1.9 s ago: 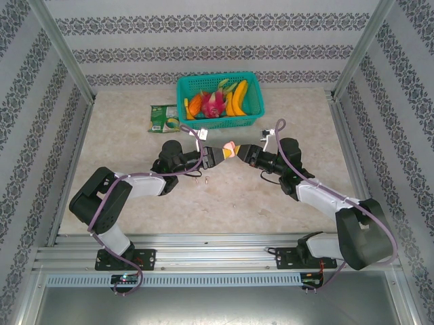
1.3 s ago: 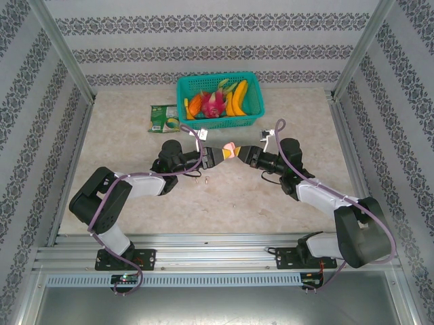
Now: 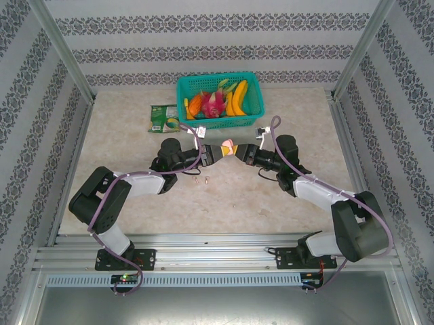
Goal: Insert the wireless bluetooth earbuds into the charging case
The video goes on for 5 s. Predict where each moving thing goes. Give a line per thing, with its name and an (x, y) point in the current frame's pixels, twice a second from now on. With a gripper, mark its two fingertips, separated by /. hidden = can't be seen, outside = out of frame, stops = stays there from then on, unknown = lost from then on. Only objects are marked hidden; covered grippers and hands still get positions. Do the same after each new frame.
pink charging case: (228, 147) (229, 146) (230, 144) (230, 141) (228, 140) (225, 139) (224, 138) stops
robot's left gripper: (228, 150)/(229, 150) (228, 150)/(230, 150) (221, 146)/(227, 148) (188, 133)/(209, 142) (176, 134)/(200, 144) (191, 138)/(208, 150) (209, 139)/(218, 147) (215, 136)/(219, 142) (216, 139)/(219, 144) stops
robot's right gripper: (232, 149)/(233, 150) (233, 150)/(233, 150) (237, 150)/(237, 150) (236, 142)/(236, 142) (227, 136)/(227, 136) (232, 137)/(233, 137) (230, 138)/(231, 138) (228, 137)/(228, 137) stops

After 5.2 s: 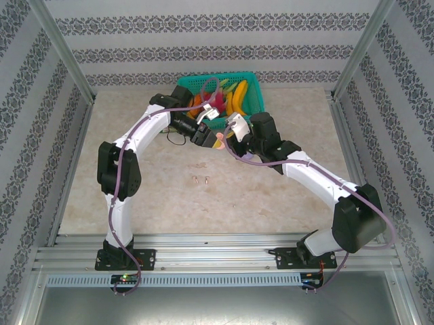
pink charging case: (220, 141) (220, 141) (220, 141) (217, 144) (213, 148) (199, 143) (190, 144) (187, 137) (182, 127) (174, 122) (173, 122)
robot's left gripper: (217, 143)/(219, 146) (218, 143)/(220, 145) (219, 143)/(220, 145) (218, 147)/(219, 148) (210, 151)/(211, 152) (197, 143)/(199, 145) (186, 150)/(189, 152) (190, 139)/(193, 141) (183, 131)/(187, 133) (173, 125)/(177, 127) (173, 125)/(177, 127)
robot's right gripper: (226, 138)/(226, 138) (227, 138)/(227, 138) (226, 139)/(227, 139) (224, 139)/(234, 131) (233, 133)/(248, 126) (242, 153)/(256, 155) (240, 165)/(253, 170) (229, 172)/(242, 176) (211, 172)/(222, 174) (206, 178)/(216, 180) (204, 179)/(212, 180)

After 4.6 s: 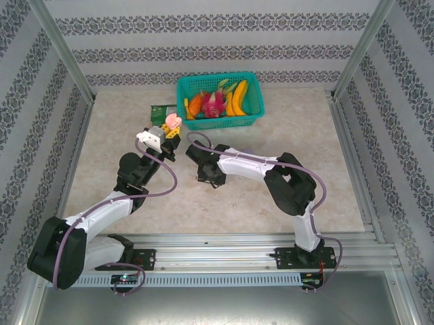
robot's right gripper: (206, 178)/(216, 180) (205, 180)/(212, 181) (205, 180)/(211, 180) (206, 180)/(212, 180) (209, 178)/(212, 178) (215, 182)/(219, 183) (212, 175)/(219, 175) (213, 177)/(220, 178) (214, 179)/(220, 179) (215, 178)/(219, 179) (220, 175)/(223, 175)

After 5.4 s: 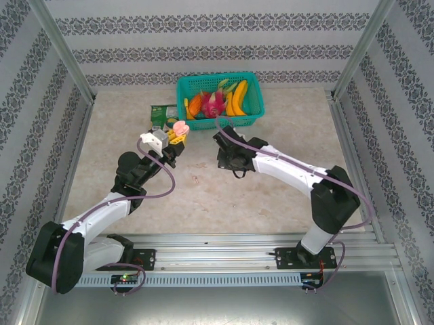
pink charging case: (181, 129) (192, 139) (203, 143) (216, 135) (219, 134) (221, 133) (221, 133) (221, 134) stops
robot's left gripper: (181, 132)/(184, 135) (191, 142)/(194, 145) (202, 146)/(204, 149) (215, 139)/(217, 142) (219, 137)/(221, 141) (220, 136)/(222, 139) (221, 137)/(222, 140) (221, 138)/(223, 141) stops
robot's right gripper: (225, 161)/(229, 162) (234, 143)/(238, 144) (230, 131)/(233, 132) (226, 123)/(229, 124) (226, 126)/(229, 127) (225, 126)/(229, 127) (224, 126)/(228, 127) (225, 127)/(228, 128) (225, 130)/(228, 131) stops

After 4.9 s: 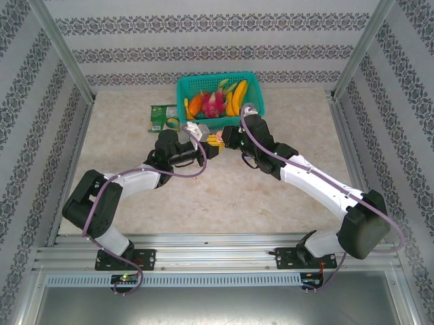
pink charging case: (222, 137) (222, 137) (222, 137) (222, 136) (222, 133) (216, 132) (192, 131) (169, 126) (159, 125) (151, 124) (149, 123)
pink earbud: hidden hidden hidden hidden hidden (218, 133) (194, 132) (172, 128) (162, 127) (154, 125) (152, 125)
robot's left gripper: (222, 140)/(224, 143) (222, 141)/(224, 144) (222, 140)/(224, 143) (222, 140)/(223, 143) (222, 137)/(224, 140) (217, 137)/(219, 140) (190, 135)/(193, 138) (168, 130)/(172, 132) (157, 129)/(161, 131) (150, 128)/(154, 129) (150, 127)/(154, 128)
robot's right gripper: (225, 132)/(228, 132) (224, 132)/(229, 132) (223, 131)/(228, 132) (222, 133)/(226, 133) (224, 129)/(234, 130) (234, 128)/(245, 130) (220, 156)/(231, 157) (200, 160)/(211, 160) (192, 165)/(202, 164) (189, 174)/(199, 172) (191, 178)/(201, 176)

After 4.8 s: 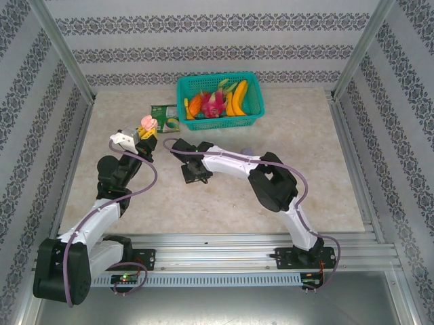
pink charging case: (149, 123) (149, 123) (149, 124) (150, 124) (153, 126) (157, 128) (179, 135) (204, 136) (221, 133) (228, 131) (232, 130)
pink earbud: (152, 125) (152, 125) (152, 125) (152, 126) (155, 127) (160, 130) (181, 137) (206, 138) (220, 135) hidden hidden
robot's left gripper: (150, 127)/(153, 128) (150, 127)/(154, 128) (150, 128)/(154, 129) (150, 129)/(154, 130) (150, 128)/(154, 130) (156, 131)/(159, 133) (176, 143)/(179, 144) (205, 138)/(207, 140) (225, 133)/(226, 135) (231, 134)/(233, 137) (231, 132)/(233, 135)
robot's right gripper: (192, 178)/(201, 176) (192, 179)/(201, 176) (193, 179)/(201, 176) (193, 179)/(199, 177) (195, 179)/(199, 178) (213, 174)/(217, 173) (226, 152)/(231, 152) (226, 133)/(230, 133) (226, 122)/(231, 122) (229, 122)/(233, 122) (231, 124)/(236, 124)

